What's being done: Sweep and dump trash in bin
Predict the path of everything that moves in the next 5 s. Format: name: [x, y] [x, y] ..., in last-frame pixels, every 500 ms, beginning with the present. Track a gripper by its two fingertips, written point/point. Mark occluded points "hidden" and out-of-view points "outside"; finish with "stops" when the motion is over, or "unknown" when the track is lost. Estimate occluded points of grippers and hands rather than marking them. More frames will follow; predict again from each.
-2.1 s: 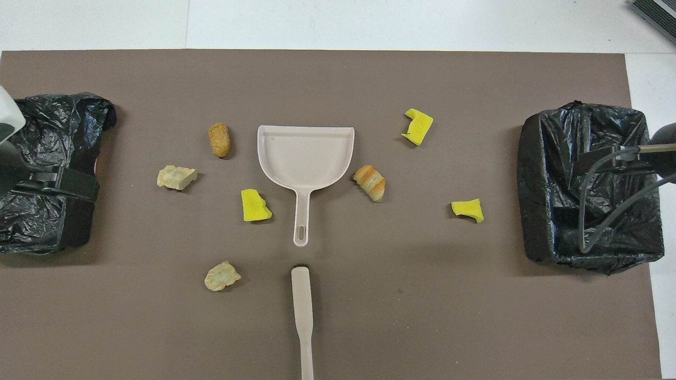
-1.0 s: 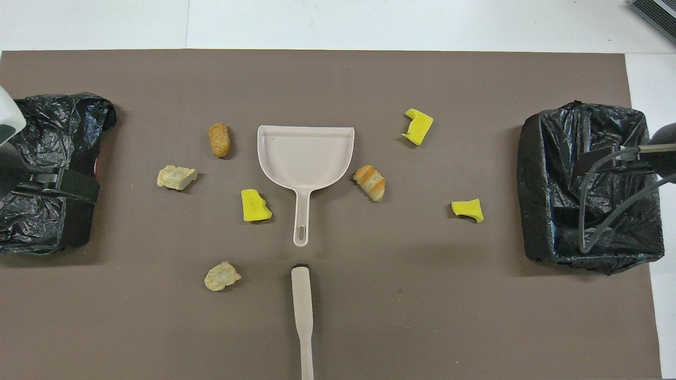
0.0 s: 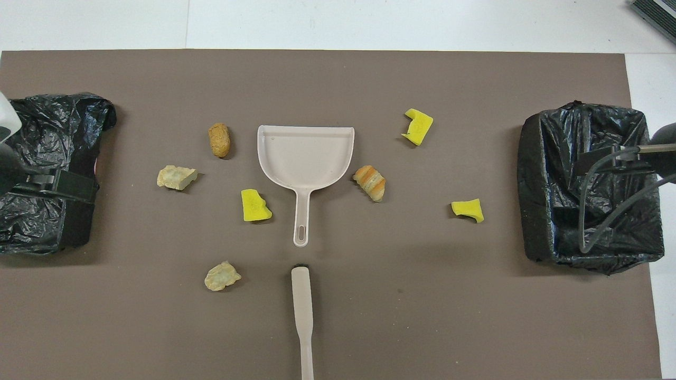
beige dustpan: [305, 169] [305, 169] [305, 169] [305, 169] [305, 169] [305, 169] [305, 169] [305, 169] [303, 167] [309, 155] [330, 151]
beige hand brush: [303, 325] [303, 325] [303, 325] [303, 325] [303, 325] [303, 325] [303, 325] hidden hidden [303, 325] [290, 315]
robot's left gripper: [88, 194]/[26, 190] [107, 207]/[48, 202] [154, 247]/[100, 240] [192, 281]/[143, 274] [243, 314]/[197, 305] [300, 348]/[256, 343] [330, 364]/[288, 364] [333, 366]/[292, 366] [321, 366]/[301, 366] [313, 366]/[301, 366] [302, 352]/[291, 354]
robot's right gripper: [634, 168]/[579, 168] [620, 184]/[567, 185] [574, 189]/[526, 193] [485, 184]/[440, 186] [408, 189]/[364, 186] [348, 197]/[307, 192] [329, 203]/[293, 201] [311, 214]/[281, 215] [308, 214]/[295, 214] [318, 201]/[305, 202] [364, 184]/[352, 191]

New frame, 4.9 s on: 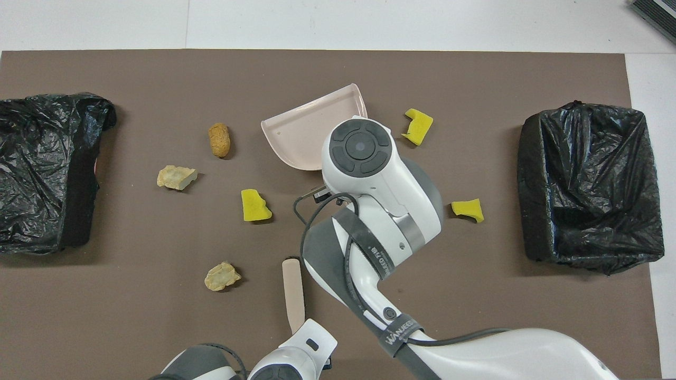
beige dustpan: [326, 140] [340, 178] [346, 217] [343, 224] stops
beige hand brush: [297, 321] [273, 300] [230, 264] [188, 230] [142, 192] [132, 177] [147, 173] [175, 178] [204, 193] [231, 214] [260, 232]
brown oval nugget: [220, 139] [220, 139] [220, 139] [220, 139] [220, 139] [220, 139] [220, 139] [229, 145] [255, 166] [283, 187] [309, 194]
pale angular bread chunk: [176, 177] [176, 177] [176, 177] [176, 177] [176, 177] [176, 177] [177, 177] [201, 187] [234, 203] [263, 222] [290, 234]
yellow sponge piece: [255, 206] [255, 206] [255, 206] [255, 206] [255, 206] [255, 206] [255, 206] [255, 206] [261, 210] [286, 224] [313, 235]
robot's left gripper: [306, 357]/[294, 358] [285, 333]/[273, 335] [242, 296]/[229, 298] [193, 265]/[180, 265] [139, 224]/[126, 222] [126, 211]/[114, 209] [139, 204]/[127, 201] [163, 208]/[153, 203] [180, 225]/[172, 218] [212, 249]/[204, 242] [249, 269]/[240, 263]
robot's right gripper: [353, 185]/[340, 191] [381, 198]/[372, 209] [397, 215]/[394, 229] [391, 212]/[392, 226] stops

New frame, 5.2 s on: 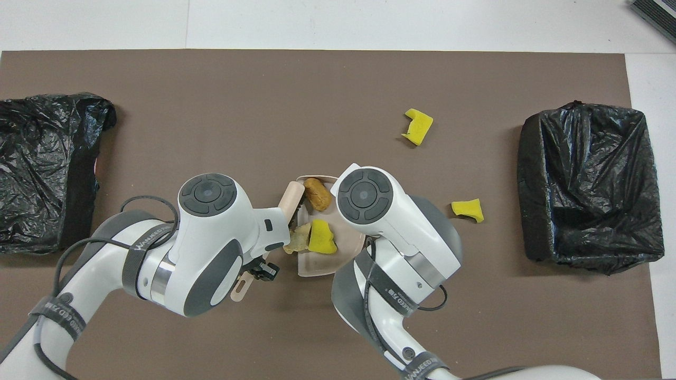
beige hand brush: [269, 237] [260, 240] [227, 250] [195, 268] [166, 301] [177, 313] [193, 313] [222, 298] [270, 276] [311, 274] [321, 274]
pale angular bread chunk: [298, 237] [296, 232] [295, 232] [295, 232] [295, 232] [295, 232] [295, 232] [295, 232] [300, 227] [323, 214] [331, 212]
yellow sponge piece: [321, 237] [324, 243] [324, 244] [324, 244] [324, 244] [324, 244] [324, 244] [324, 244] [325, 243] [344, 233] [349, 230]
pale rounded bread piece: hidden [222, 277] [222, 277] [222, 277] [222, 277] [222, 277] [223, 276] [241, 267] [287, 256] [328, 251] [340, 248]
robot's left gripper: [257, 272]/[247, 267] [255, 273]/[244, 270] [222, 284]/[210, 283] [193, 300]/[180, 301] [174, 335]/[160, 338] [190, 354]/[177, 359] [205, 348]/[193, 353] [240, 327]/[229, 332] [289, 304]/[278, 309] [329, 304]/[318, 308] [338, 306]/[327, 308]

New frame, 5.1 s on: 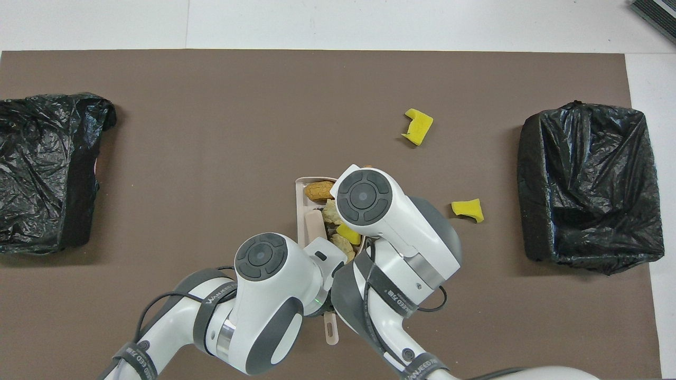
beige dustpan: [342, 225] [342, 225] [342, 225] [342, 225] [341, 218] [368, 193] [408, 164] [470, 150] [533, 138] [616, 157] [641, 180]
beige hand brush: [322, 274] [305, 260] [286, 255] [265, 265] [265, 290] [275, 311] [286, 328] [289, 329] stops
brown oval nugget: [321, 190] [321, 190] [321, 191] [321, 191] [322, 183] [352, 157] [395, 126] [459, 112] [525, 99] [612, 118] [630, 141]
pale angular bread chunk: [332, 212] [327, 214] [314, 219] [316, 216] [316, 208] [344, 182] [386, 152] [448, 137] [512, 123] [598, 142] [617, 166]
yellow sponge piece: [350, 230] [346, 233] [344, 234] [345, 234] [346, 223] [376, 199] [420, 173] [481, 162] [544, 152] [632, 169] [657, 188]
pale rounded bread piece: [341, 248] [333, 255] [331, 254] [332, 254] [331, 247] [358, 224] [398, 198] [458, 185] [518, 173] [604, 192] [625, 212]
robot's left gripper: [335, 307]/[324, 308] [314, 293]/[302, 293] [294, 290]/[281, 290] [273, 299]/[261, 300] [269, 319]/[257, 320] [288, 360]/[276, 361] [289, 371]/[277, 372] [293, 372]/[281, 373] [303, 370]/[271, 372] [303, 349]/[262, 349] [280, 291]/[240, 291]
robot's right gripper: [391, 213]/[392, 226] [391, 213]/[392, 226] [391, 213]/[392, 226] [391, 212]/[392, 226] [395, 207]/[395, 221] [417, 186]/[418, 200] [477, 162]/[476, 176] [537, 151]/[536, 165] [611, 154]/[609, 168] outside outside

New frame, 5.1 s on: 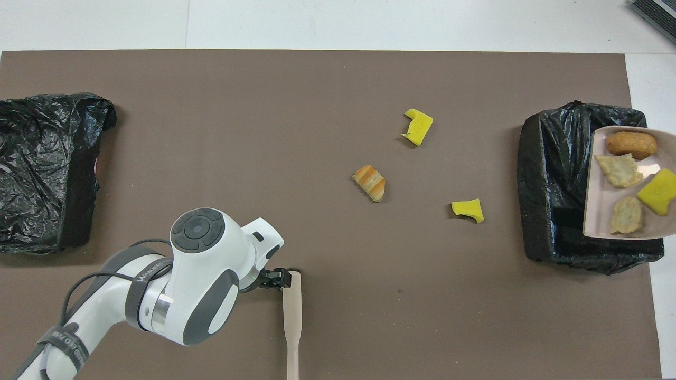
beige dustpan: [643, 184] [647, 190] [660, 182] [665, 190] [671, 190] [659, 191] [614, 180] [561, 160] [504, 142] [451, 136] [399, 139]
brown oval nugget: [632, 145] [620, 154] [590, 152] [600, 151] [600, 151] [600, 151] hidden [600, 151] hidden hidden hidden
pale angular bread chunk: [619, 170] [607, 180] [585, 178] [593, 178] [593, 178] [593, 178] hidden [593, 178] hidden hidden hidden
yellow sponge piece: [659, 191] [647, 196] [634, 192] [635, 203] [630, 207] [604, 227] [600, 231] [600, 231] hidden hidden hidden
pale rounded bread piece: [626, 215] [601, 221] [568, 220] [574, 226] [574, 226] [574, 226] hidden [574, 226] hidden hidden hidden
robot's left gripper: [278, 285]/[238, 285] [243, 244]/[203, 244] [194, 211]/[148, 209] [140, 196]/[86, 191] [115, 200]/[56, 195] [112, 200]/[52, 195] [106, 185]/[45, 181] [106, 184]/[45, 180] [106, 184]/[45, 181] [96, 183]/[35, 181] [96, 183]/[35, 181]
robot's right gripper: outside outside outside outside outside outside outside [644, 185]/[635, 200] [565, 189]/[552, 200] [489, 196]/[474, 201] [421, 194]/[406, 195]

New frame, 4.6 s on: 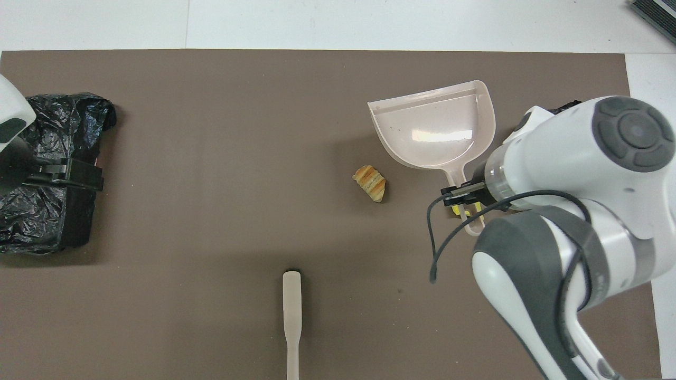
beige dustpan: [437, 135] [384, 140] [328, 141] [293, 151] [283, 157] stops
robot's left gripper: [95, 183]/[34, 181] [97, 183]/[36, 181] [99, 185]/[38, 183] [103, 187]/[43, 184] [106, 189]/[47, 187] [110, 188]/[51, 186] [153, 192]/[99, 190] [203, 190]/[155, 189] [259, 189]/[218, 190] [288, 193]/[248, 197] [297, 199]/[257, 202]
robot's right gripper: [468, 195]/[452, 198] [402, 195]/[387, 196] [336, 190]/[321, 190] [292, 200]/[278, 200] [294, 202]/[272, 203] [303, 199]/[260, 201] [311, 220]/[267, 224] [306, 277]/[261, 278] [312, 317]/[268, 317] [311, 344]/[269, 343] [310, 364]/[270, 362]

